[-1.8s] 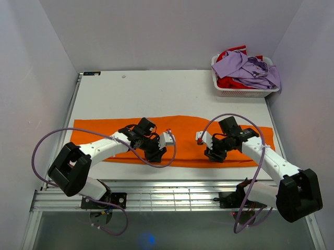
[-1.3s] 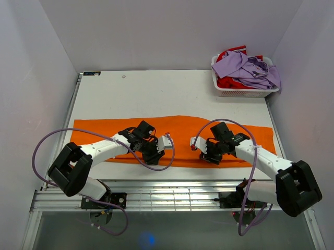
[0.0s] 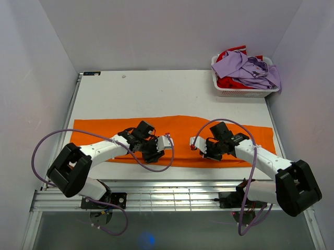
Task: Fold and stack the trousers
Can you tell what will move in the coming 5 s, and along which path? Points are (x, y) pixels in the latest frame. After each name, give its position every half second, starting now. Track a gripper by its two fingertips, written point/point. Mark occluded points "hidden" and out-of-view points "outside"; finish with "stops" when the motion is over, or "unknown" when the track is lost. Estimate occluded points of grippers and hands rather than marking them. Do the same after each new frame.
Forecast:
orange trousers: (172, 142) (172, 142) (172, 143) (172, 145) (172, 146) (172, 146) (172, 146) (172, 148) stops
robot's left gripper: (156, 154)/(157, 161) (155, 158)/(155, 158) (155, 162)/(155, 162) (146, 150)/(148, 161) (149, 102)/(155, 108) (163, 108)/(168, 110) (163, 109)/(168, 112) (168, 124)/(174, 126) (169, 137)/(176, 137) (172, 133)/(179, 132) (177, 135)/(184, 132)
robot's right gripper: (207, 157)/(207, 157) (207, 156)/(207, 156) (209, 165)/(209, 165) (210, 168)/(209, 155) (193, 137)/(196, 127) (189, 120)/(193, 113) (190, 125)/(190, 125) (190, 140)/(190, 140) (191, 137)/(191, 136) (191, 137)/(191, 137) (193, 136)/(196, 130)

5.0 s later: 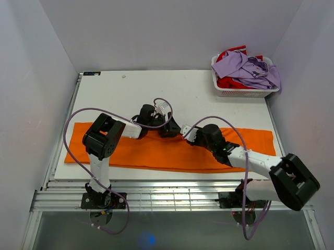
robot's left gripper: (177, 135)/(184, 132) (180, 134)/(186, 129) (194, 132)/(199, 126) (201, 128)/(205, 122) (185, 110)/(187, 104) (181, 114)/(184, 109) (180, 126)/(182, 125) (178, 139)/(180, 138) (174, 123)/(178, 124) (176, 113)/(181, 113) (177, 138)/(179, 138)
robot's right gripper: (195, 135)/(197, 129) (201, 149)/(201, 148) (200, 149)/(200, 149) (200, 149)/(200, 149) (200, 151)/(200, 151) (199, 154)/(199, 152) (199, 125)/(200, 123) (194, 118)/(195, 117) (194, 135)/(195, 135) (194, 136)/(195, 135) (195, 117)/(196, 115)

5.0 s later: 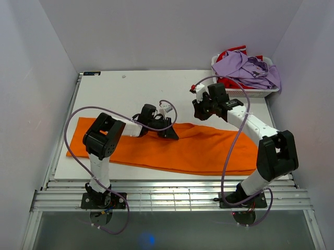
robot's left gripper: (177, 138)/(179, 138) (182, 137)/(182, 137) (181, 137)/(181, 137) (180, 136)/(180, 136) (178, 138)/(178, 138) (178, 139)/(178, 139) (185, 127)/(189, 126) (194, 134)/(199, 131) (199, 134)/(204, 130) (202, 134)/(207, 129) (208, 132)/(212, 126)
robot's right gripper: (195, 116)/(196, 115) (193, 128)/(196, 126) (201, 129)/(201, 128) (205, 138)/(205, 138) (206, 132)/(208, 130) (206, 136)/(207, 135) (206, 138)/(206, 138) (206, 140)/(206, 140) (201, 143)/(201, 142) (198, 153)/(198, 153) (196, 153)/(196, 153)

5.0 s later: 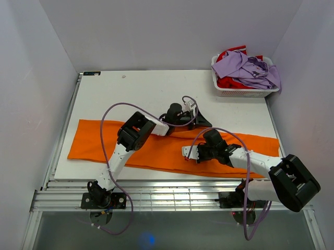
orange trousers: (174, 149) (174, 147) (174, 148) (170, 142) (166, 135) (165, 132) stops
robot's left gripper: (208, 131)/(212, 126) (203, 118)/(204, 114) (169, 96)/(173, 92) (119, 97)/(130, 98) (104, 133)/(115, 131) (106, 117)/(116, 119) (127, 122)/(135, 125) (128, 127)/(136, 129) (127, 131)/(135, 132) stops
robot's right gripper: (196, 153)/(196, 153) (196, 154)/(196, 154) (196, 158)/(196, 144) (197, 149)/(201, 140) (189, 136)/(194, 129) (233, 126)/(237, 122) (252, 146)/(253, 141) (252, 149)/(253, 146) (253, 147)/(254, 142) (254, 148)/(254, 142) (255, 148)/(255, 145)

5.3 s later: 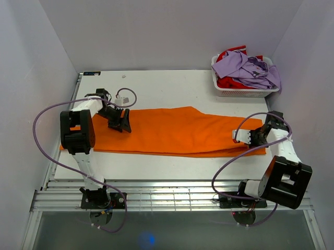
orange trousers: (165, 132) (165, 133) (167, 133) (167, 133) (176, 132) (178, 131) (178, 131) (177, 131) (175, 132) (178, 132) (184, 132)
robot's left gripper: (122, 131)/(131, 131) (120, 131)/(129, 131) (97, 124)/(108, 123) (96, 143)/(106, 141) (92, 133)/(104, 131) (77, 130)/(89, 127) (88, 126)/(96, 124) (84, 123)/(84, 123) (89, 110)/(89, 110) (146, 116)/(146, 116) (166, 120)/(166, 120)
robot's right gripper: (257, 142)/(257, 142) (256, 153)/(255, 153) (259, 156)/(259, 145) (242, 135)/(249, 124) (251, 145)/(261, 137) (253, 146)/(263, 138) (253, 146)/(263, 138) (244, 146)/(253, 137) (241, 132)/(250, 124) (257, 140)/(268, 137) (259, 145)/(271, 142)

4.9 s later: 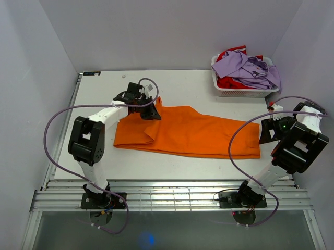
orange trousers: (183, 132) (185, 133) (186, 133) (186, 132) (186, 132) (186, 132) (186, 132) (175, 130) (160, 127) (163, 127) (171, 127)
robot's left gripper: (161, 119)/(161, 119) (173, 124)/(173, 124) (173, 129)/(184, 125) (137, 107)/(147, 104) (113, 131)/(121, 125) (121, 132)/(125, 127) (125, 131)/(127, 127) (122, 129)/(122, 129) (100, 113)/(100, 113) (132, 107)/(132, 107) (167, 113)/(167, 113)
robot's right gripper: (260, 143)/(272, 140) (259, 145)/(272, 143) (259, 146)/(271, 144) (256, 145)/(268, 145) (251, 144)/(262, 146) (248, 142)/(257, 144) (246, 141)/(255, 144) (243, 141)/(250, 142) (235, 133)/(245, 135) (221, 133)/(226, 135) (215, 135)/(216, 135)

